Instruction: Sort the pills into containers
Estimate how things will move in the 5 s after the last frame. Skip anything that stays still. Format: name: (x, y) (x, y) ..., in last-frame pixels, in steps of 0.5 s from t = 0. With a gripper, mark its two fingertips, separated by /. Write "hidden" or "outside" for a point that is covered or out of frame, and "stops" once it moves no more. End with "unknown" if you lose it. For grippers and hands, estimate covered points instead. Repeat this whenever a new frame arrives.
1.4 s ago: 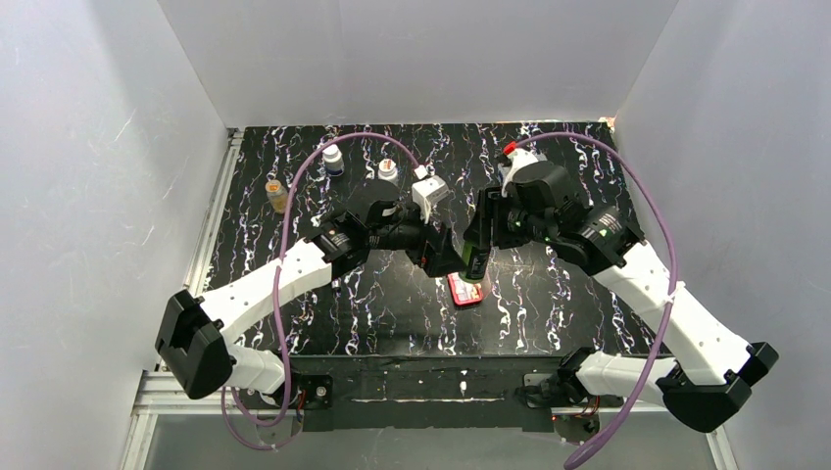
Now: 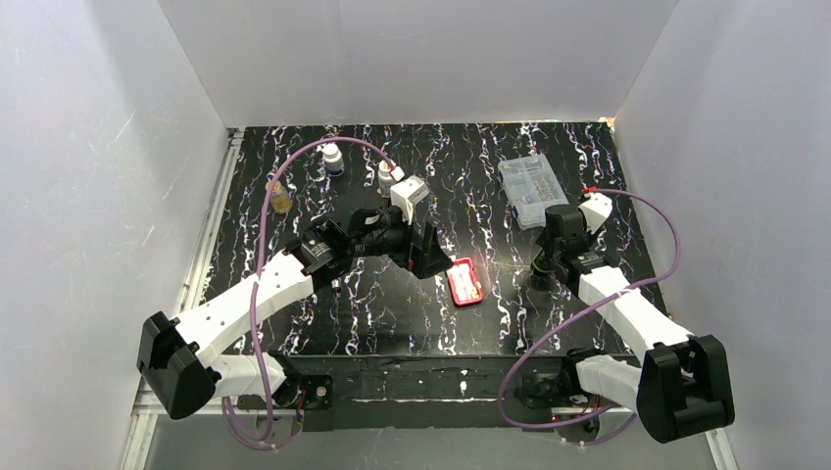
robot's left gripper: (430, 242)/(452, 264) (431, 243)/(452, 265) (429, 243)/(452, 264) (420, 259)/(441, 264) (431, 272)/(439, 273) (438, 284)/(440, 284) (446, 284)/(447, 284) stops
robot's right gripper: (551, 233)/(571, 244) (546, 232)/(574, 249) (544, 229)/(577, 247) (498, 242)/(529, 251) (483, 257)/(512, 264) (477, 261)/(506, 268) (467, 269)/(495, 276) (455, 267)/(483, 274) (456, 270)/(482, 276) (457, 271)/(477, 276) (460, 269)/(489, 275)

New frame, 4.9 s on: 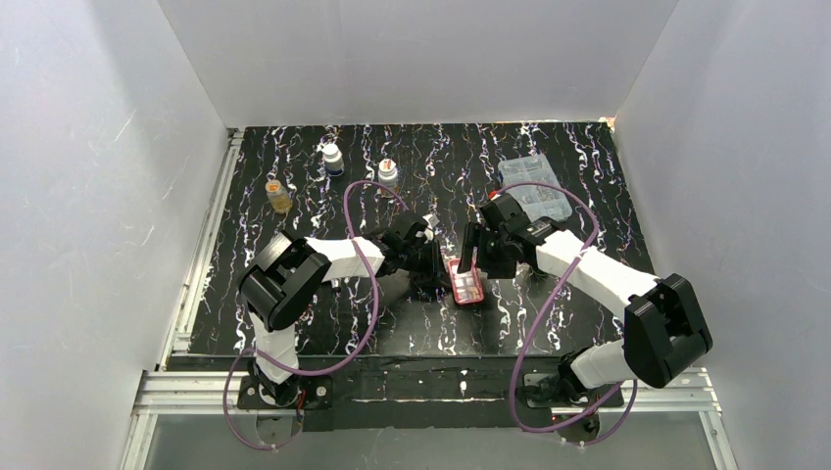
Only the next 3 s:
robot's left gripper: (451, 285)/(452, 285) (430, 269)/(435, 268) (418, 268)/(425, 266) (416, 264)/(423, 263) (410, 263)/(422, 262) (385, 209)/(419, 210) (333, 203)/(374, 208)
robot's right gripper: (459, 269)/(487, 275) (455, 274)/(487, 276) (455, 276)/(482, 276) (465, 278)/(476, 277) (463, 273)/(479, 273) (456, 211)/(494, 214) (477, 201)/(513, 203)

